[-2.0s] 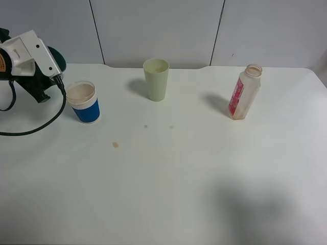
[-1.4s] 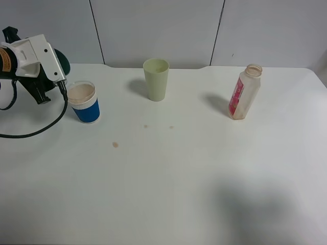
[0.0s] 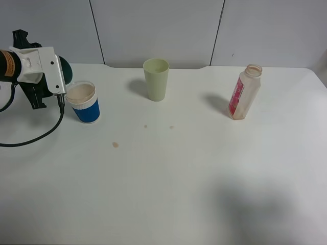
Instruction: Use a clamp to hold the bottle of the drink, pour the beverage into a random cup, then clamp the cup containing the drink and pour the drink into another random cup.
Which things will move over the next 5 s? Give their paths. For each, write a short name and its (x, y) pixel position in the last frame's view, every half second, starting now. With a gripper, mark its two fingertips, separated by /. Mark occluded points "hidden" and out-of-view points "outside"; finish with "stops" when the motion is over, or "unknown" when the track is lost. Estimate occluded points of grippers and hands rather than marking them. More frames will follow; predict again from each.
teal plastic cup: (49, 71) (48, 72) (47, 64) (49, 66) (49, 66) (49, 66) (50, 66) (51, 65) stops
black robot gripper: (41, 50)/(53, 91) (42, 50)/(51, 93) (42, 42)/(50, 86) (45, 44)/(50, 87) (46, 45)/(49, 88) (47, 45)/(48, 89) (48, 45)/(48, 89) (50, 44)/(49, 88) (53, 43)/(51, 86) (54, 43)/(49, 86) (55, 44)/(46, 86)

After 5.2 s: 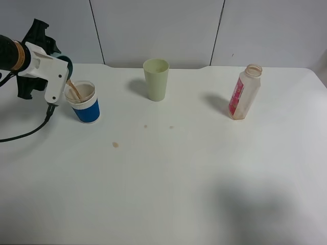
teal plastic cup: (53, 64) (55, 64) (57, 64) (59, 62) (59, 58) (44, 44) (8, 13) (0, 3) hidden hidden (17, 97)
black robot gripper: (55, 44)/(45, 86) (59, 44)/(47, 84) (62, 45)/(48, 83) (63, 42)/(51, 82) (61, 38)/(54, 79) (38, 22)/(51, 64) (0, 2)/(29, 24) (0, 5)/(8, 16) (0, 30)/(2, 39) (0, 69)/(14, 72) (2, 99)/(37, 98)

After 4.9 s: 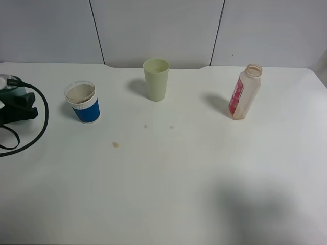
teal plastic cup: (14, 96) (32, 99) (41, 94) (46, 92) stops
black robot gripper: (0, 99)/(34, 98) (14, 100)/(50, 100) (24, 94)/(58, 94) (29, 92)/(62, 93) (31, 92)/(63, 96) (30, 92)/(64, 96) (29, 90)/(63, 94) (27, 85)/(64, 88) (25, 81)/(64, 83) (19, 61)/(57, 63) (7, 26)/(42, 29)

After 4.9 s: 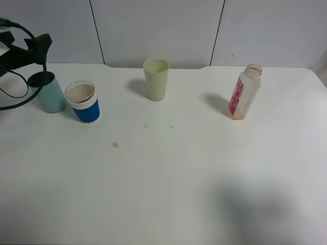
black robot gripper: (9, 35)/(49, 38) (0, 0)/(22, 0) outside outside outside outside outside outside outside outside outside

